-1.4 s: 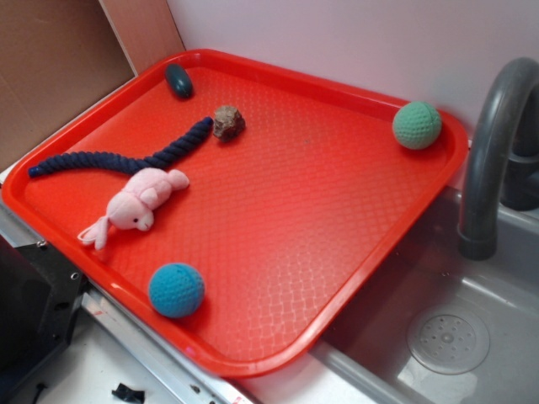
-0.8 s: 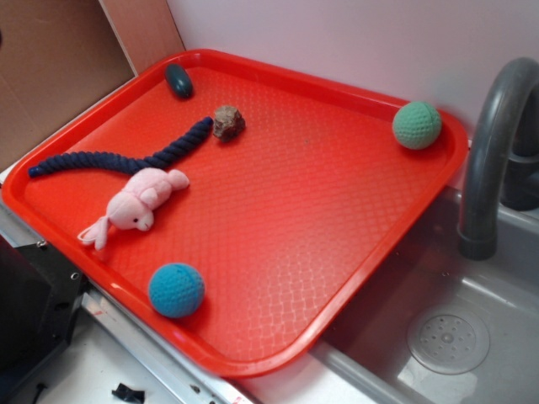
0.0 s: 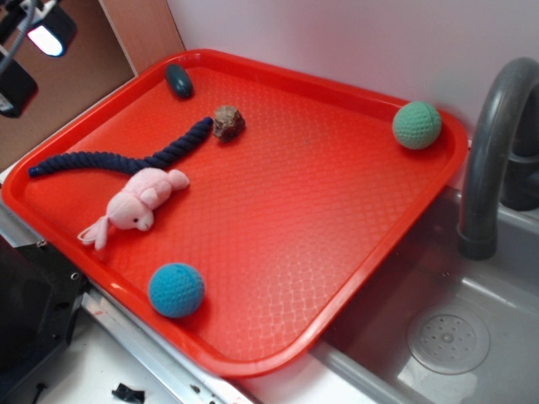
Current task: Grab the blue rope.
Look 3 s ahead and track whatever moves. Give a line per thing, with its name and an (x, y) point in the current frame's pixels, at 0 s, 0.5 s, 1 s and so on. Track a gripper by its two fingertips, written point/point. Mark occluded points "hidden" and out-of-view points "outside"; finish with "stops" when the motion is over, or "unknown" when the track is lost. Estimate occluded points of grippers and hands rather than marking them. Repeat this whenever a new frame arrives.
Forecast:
dark blue rope: (125, 164) (125, 164) (125, 164) (125, 165) (114, 150) (79, 105) (44, 61)
robot's right gripper: (66, 56)/(37, 101) (99, 105)/(74, 150) (124, 150)/(99, 191) (132, 158)/(111, 190) (126, 163)/(115, 181) (86, 94)/(86, 112) (67, 38)/(79, 47)

